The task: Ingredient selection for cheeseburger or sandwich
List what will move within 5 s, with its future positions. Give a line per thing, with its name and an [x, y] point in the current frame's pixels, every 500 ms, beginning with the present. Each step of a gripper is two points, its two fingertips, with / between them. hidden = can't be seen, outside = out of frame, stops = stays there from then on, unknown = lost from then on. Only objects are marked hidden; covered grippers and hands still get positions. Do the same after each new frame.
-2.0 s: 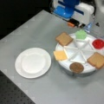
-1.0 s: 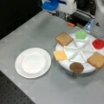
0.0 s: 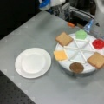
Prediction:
gripper: [53, 14]/[61, 13] [54, 20]/[61, 16] [55, 29]/[62, 24] [55, 32]/[61, 25] [58, 31]/[62, 22] [59, 36]/[63, 27] [59, 38]/[64, 30] [60, 38]/[64, 30] [60, 39]/[65, 30] [61, 38]/[65, 31] [62, 36]/[63, 34]

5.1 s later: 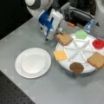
bread slice: [64, 38] [62, 37] [59, 34] [55, 34] [50, 35] [44, 36] [38, 40] [34, 46] [31, 52] [30, 57] [31, 59]
gripper: [62, 36]/[63, 34] [62, 35]/[62, 34] [58, 32]/[58, 30] [54, 30]/[54, 29] [50, 31]/[50, 29] [44, 34]/[44, 33] [37, 37]/[37, 36] [32, 43]/[33, 42] [30, 49]/[30, 49] [29, 55]/[30, 55] [30, 56]/[30, 55]

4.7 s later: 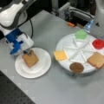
bread slice: [30, 59] [31, 59] [33, 63] [33, 64] stops
gripper: [29, 56]/[30, 55] [30, 56]/[31, 55] [29, 56]/[31, 55] [27, 56]/[33, 54] [27, 53]/[33, 50] [27, 49]/[34, 47] [35, 45]/[43, 44] [48, 38]/[57, 41] [63, 36]/[74, 41] [68, 38]/[80, 43] [73, 40]/[86, 47]

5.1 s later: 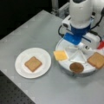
gripper: [74, 41]/[86, 48] [73, 42]/[85, 49] [74, 44]/[86, 51] [73, 45]/[85, 52] [73, 45]/[85, 52] [73, 45]/[85, 52] [73, 45]/[85, 52] [73, 46]/[85, 52] [73, 46]/[85, 53] [72, 47]/[85, 52] [72, 47]/[85, 52]

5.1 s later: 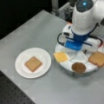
bread slice: [98, 59] [99, 57] [100, 54] [101, 52] [101, 52] [101, 51] [100, 49] [100, 48] [99, 46] [99, 45] [98, 44]
yellow cheese slice: [61, 57] [62, 59] [65, 61] [66, 62] [66, 62] [67, 63] [70, 64] [72, 65] [74, 66] [75, 66] [77, 67]
brown burger patty: [79, 68] [82, 68] [86, 67] [89, 67] [89, 67] [90, 66] [92, 65] [94, 64] [96, 63] [97, 62] [98, 61]
gripper: [72, 48]/[85, 52] [71, 48]/[85, 51] [71, 48]/[85, 51] [71, 49]/[85, 50] [71, 50]/[85, 50] [71, 50]/[86, 50] [72, 51]/[85, 49] [72, 52]/[85, 48] [72, 53]/[85, 48] [72, 53]/[85, 48] [73, 54]/[84, 48]

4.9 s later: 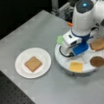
bread slice: [98, 44] [97, 43] stops
yellow cheese slice: [76, 67] [78, 67] stops
gripper: [72, 54]/[84, 48] [73, 54]/[84, 48] [73, 54]/[84, 47] [72, 52]/[85, 47] [73, 49]/[86, 44] [71, 44]/[84, 41] [66, 41]/[82, 41] [61, 34]/[75, 38] [58, 30]/[70, 35] [57, 28]/[66, 31] [56, 30]/[65, 30]

